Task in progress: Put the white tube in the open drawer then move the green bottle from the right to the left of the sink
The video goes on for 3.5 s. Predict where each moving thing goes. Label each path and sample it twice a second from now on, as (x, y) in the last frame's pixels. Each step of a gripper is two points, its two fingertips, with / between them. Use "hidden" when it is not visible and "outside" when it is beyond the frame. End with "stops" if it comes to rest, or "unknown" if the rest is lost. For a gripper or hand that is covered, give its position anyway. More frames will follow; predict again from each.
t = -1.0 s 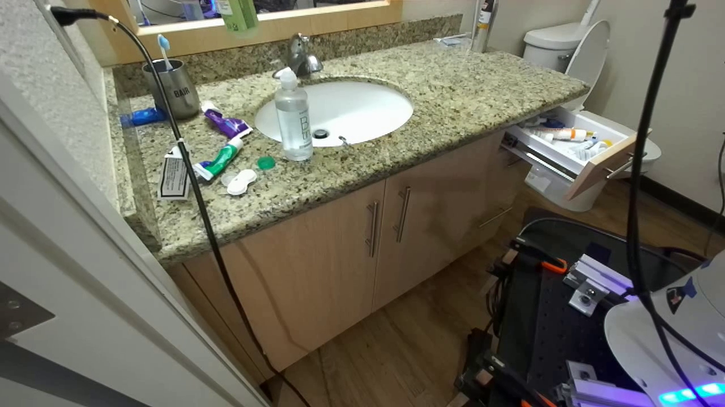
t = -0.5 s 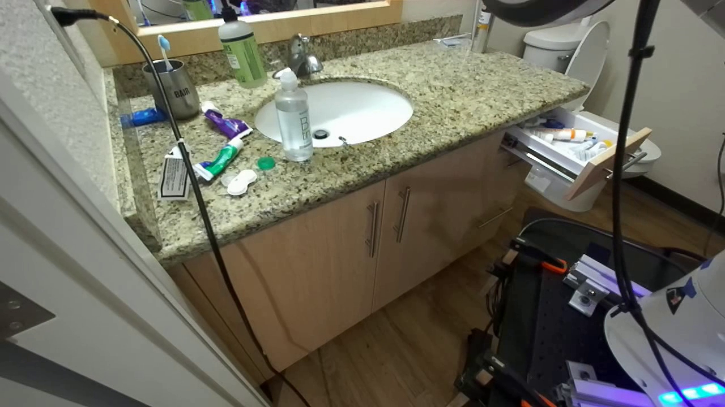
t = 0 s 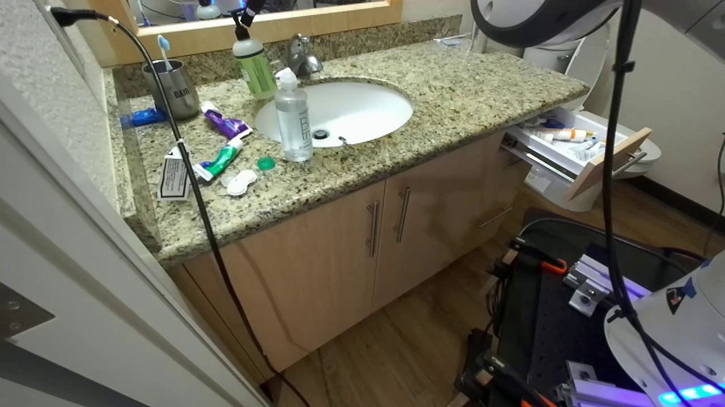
green soap pump bottle: (254, 64) (238, 49) (224, 45) (229, 67) (230, 68) (236, 68) (243, 69) (248, 69)
gripper: (247, 24)/(247, 23) (231, 9)/(232, 7) (215, 3)/(216, 1) (219, 28)/(220, 26) (219, 29)/(220, 28) (227, 21)/(229, 14) outside outside

